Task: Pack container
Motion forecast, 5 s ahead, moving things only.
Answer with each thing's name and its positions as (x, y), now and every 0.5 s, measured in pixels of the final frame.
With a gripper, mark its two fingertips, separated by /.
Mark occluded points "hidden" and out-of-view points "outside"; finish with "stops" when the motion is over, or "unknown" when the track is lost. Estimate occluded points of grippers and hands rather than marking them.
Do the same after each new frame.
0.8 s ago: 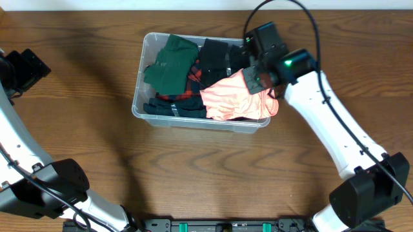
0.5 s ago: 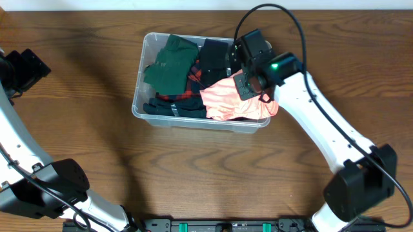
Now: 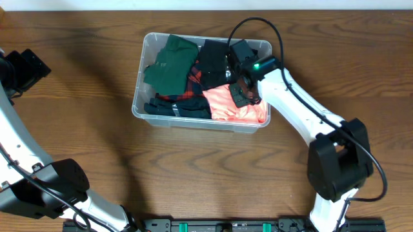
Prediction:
robot's left gripper: (13, 103)/(44, 76) (13, 103)/(44, 76) (13, 103)/(44, 76) (13, 103)/(44, 76) (13, 103)/(44, 76) (13, 103)/(44, 76) (13, 103)/(44, 76) (13, 103)/(44, 76) (13, 103)/(44, 76) (13, 103)/(44, 76) (12, 81)/(42, 56)
robot's right gripper: (246, 97)/(246, 97) (242, 97)/(247, 95) (234, 75)/(267, 65) (266, 75)/(309, 64) (288, 70)/(333, 64) (305, 90)/(348, 85) (297, 123)/(334, 119) (296, 130)/(331, 128) stops

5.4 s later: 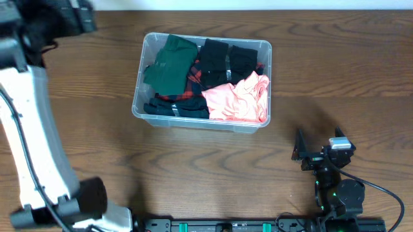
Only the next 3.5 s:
robot's left gripper: (55, 9)/(97, 7) (73, 15)/(121, 25) (99, 87)/(140, 94) (112, 118)/(149, 125) (116, 129)/(150, 132) (107, 133)/(140, 129) stops

